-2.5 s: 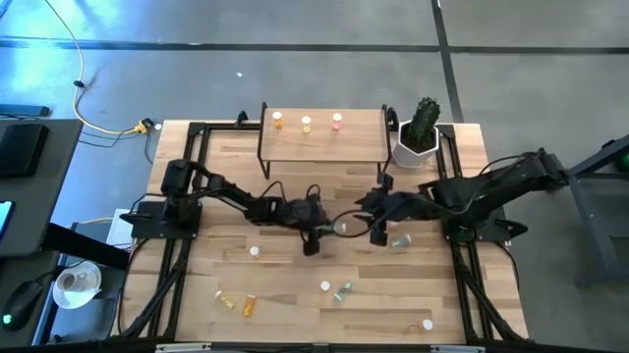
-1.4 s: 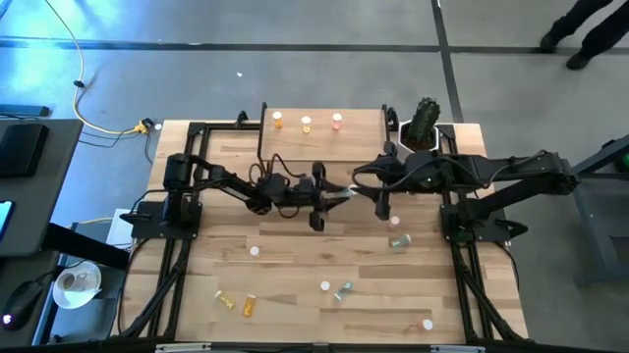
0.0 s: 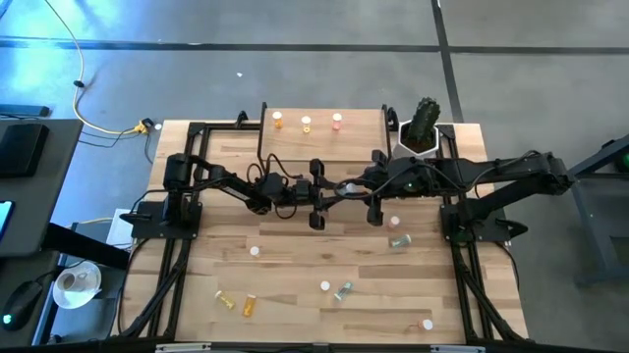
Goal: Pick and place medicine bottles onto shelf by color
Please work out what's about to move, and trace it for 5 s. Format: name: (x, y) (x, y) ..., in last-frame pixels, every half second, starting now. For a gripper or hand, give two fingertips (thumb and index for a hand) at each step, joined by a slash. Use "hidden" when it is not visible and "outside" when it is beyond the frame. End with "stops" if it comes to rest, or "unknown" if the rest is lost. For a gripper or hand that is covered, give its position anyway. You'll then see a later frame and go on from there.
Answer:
teal medicine bottle: (347, 190) (351, 183) (361, 140) (376, 109) (378, 104) hidden hidden hidden hidden hidden hidden
robot's left gripper: (348, 189)/(349, 196) (348, 182)/(349, 195) (342, 171)/(346, 185) (340, 178)/(342, 191) (320, 188)/(320, 200) (314, 190)/(314, 202) (313, 190)/(313, 202) (312, 191)/(312, 203) (309, 189)/(310, 201) (290, 192)/(291, 204) (267, 215)/(268, 228)
robot's right gripper: (345, 193)/(346, 186) (345, 186)/(346, 179) (355, 141)/(359, 135) (378, 99)/(383, 94) (368, 112)/(373, 107) (361, 124)/(365, 119) (362, 126)/(366, 121) (362, 127)/(368, 120) (363, 120)/(369, 113) (362, 130)/(368, 122) (351, 147)/(356, 138)

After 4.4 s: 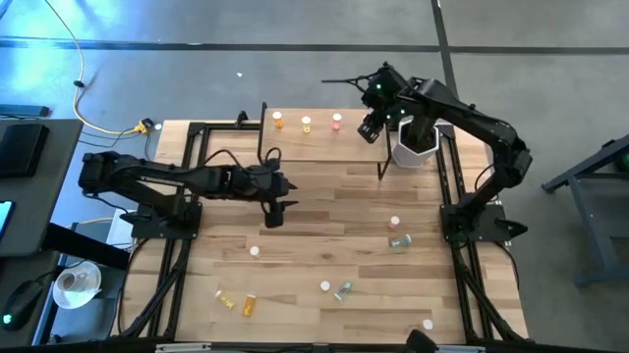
robot's left gripper: (297, 190)/(298, 202) (270, 211)/(271, 224) (257, 237)/(258, 250) (252, 242)/(253, 259) (255, 239)/(257, 255) (253, 243)/(255, 259) (253, 242)/(255, 258) (253, 244)/(254, 255) (255, 243)/(256, 251) (274, 228)/(273, 236) (293, 164)/(293, 172)
robot's right gripper: (363, 126)/(369, 118) (353, 145)/(357, 136) stops

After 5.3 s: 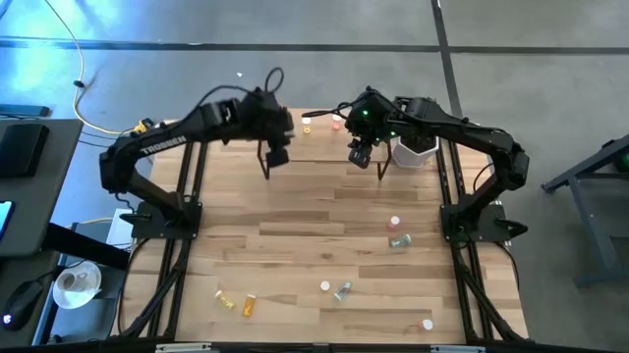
robot's left gripper: (291, 128)/(293, 136) (301, 123)/(302, 131) (303, 133)/(304, 140) (304, 134)/(305, 141) (304, 134)/(305, 141) (304, 134)/(305, 141) (304, 133)/(305, 142) (303, 131)/(304, 140) (292, 126)/(294, 135) (287, 145)/(288, 154) (286, 163)/(288, 171)
robot's right gripper: (349, 146)/(353, 137) (349, 146)/(353, 136) (349, 145)/(353, 136) (349, 145)/(353, 135) (349, 145)/(353, 135) (349, 145)/(353, 135) (349, 145)/(353, 135) (349, 145)/(354, 136) (360, 153)/(364, 144) (374, 173)/(378, 163) (394, 194)/(398, 185)

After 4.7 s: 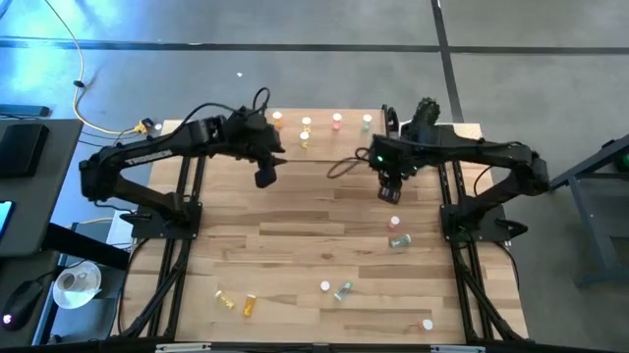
pink medicine bottle: (393, 223) (393, 223) (393, 223) (393, 223) hidden hidden hidden hidden hidden hidden (337, 126)
black computer mouse: (21, 305) (21, 305) (21, 305) (21, 305) (21, 305) (21, 305) (20, 304) (17, 304) (11, 309) (5, 315) (2, 318)
human hand: outside outside outside outside outside outside (1, 309)/(18, 290) (0, 308)/(11, 293) (0, 313)/(8, 299) (0, 318)/(5, 305) (0, 322)/(3, 308)
robot's left gripper: (285, 153)/(286, 162) (288, 170)/(290, 179) (290, 185)/(291, 193) (292, 187)/(293, 196) (292, 187)/(293, 196) (292, 187)/(293, 196) (292, 184)/(293, 192) (285, 170)/(287, 178) (278, 172)/(280, 180) (271, 177)/(274, 185) (271, 177)/(274, 185)
robot's right gripper: (384, 183)/(387, 173) (396, 200)/(401, 191) (399, 211)/(406, 204) (394, 219)/(400, 212) (391, 222)/(397, 215) (391, 223)/(396, 217) (389, 223)/(393, 218) (367, 195)/(370, 190) (361, 135)/(365, 130) (345, 126)/(349, 121) (336, 139)/(340, 134)

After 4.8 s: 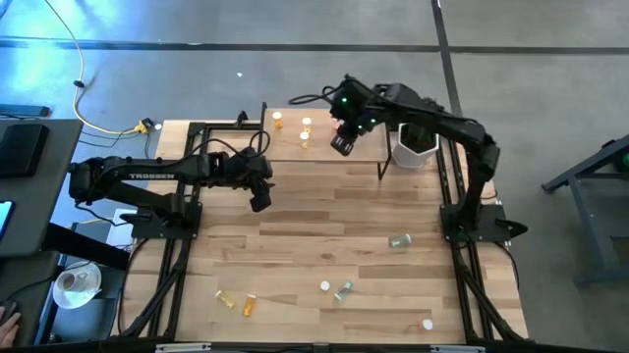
pink medicine bottle: (337, 126) hidden hidden hidden hidden hidden hidden hidden hidden (336, 143) (336, 143)
robot's left gripper: (271, 177)/(274, 185) (271, 177)/(274, 185) (271, 177)/(274, 185) (270, 178)/(272, 185) (270, 178)/(272, 186) (270, 178)/(272, 186) (270, 178)/(272, 186) (268, 179)/(271, 186) (263, 187)/(266, 194) (258, 201)/(261, 208) (265, 208)/(267, 216)
robot's right gripper: (339, 136)/(342, 130) (335, 142)/(338, 137) (335, 142)/(338, 137) (334, 142)/(337, 135) (336, 138)/(340, 131) (337, 140)/(341, 132) (337, 144)/(341, 136) (338, 144)/(342, 136) (347, 149)/(351, 141) (361, 171)/(364, 161) (383, 197)/(387, 188)

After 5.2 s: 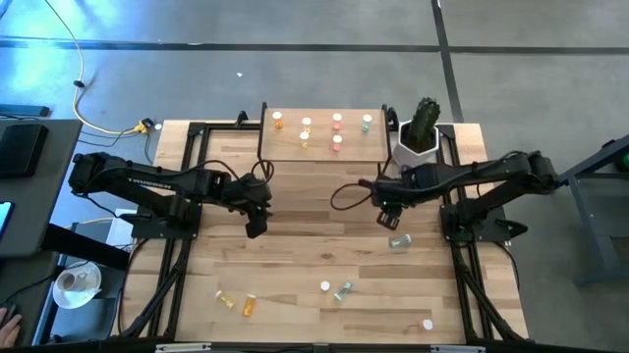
teal medicine bottle: (343, 291) (343, 291) (343, 291) (343, 291) (343, 291) (343, 291) (343, 293) (339, 303) (323, 285) (308, 250) (296, 197)
robot's left gripper: (270, 207)/(272, 215) (278, 205)/(280, 213) (279, 205)/(281, 213) (279, 205)/(281, 213) (280, 205)/(281, 212) (280, 205)/(282, 212) (280, 205)/(282, 212) (280, 203)/(281, 213) (281, 200)/(281, 214) (291, 196)/(289, 211) (291, 172)/(292, 187)
robot's right gripper: (385, 205)/(389, 197) (364, 244)/(364, 235) (354, 261)/(351, 251) (350, 281)/(343, 270) (347, 294)/(340, 284) (348, 296)/(342, 287) (348, 296)/(344, 292) (342, 306)/(339, 302) (326, 293)/(323, 288) (310, 251)/(308, 246) (299, 195)/(298, 188)

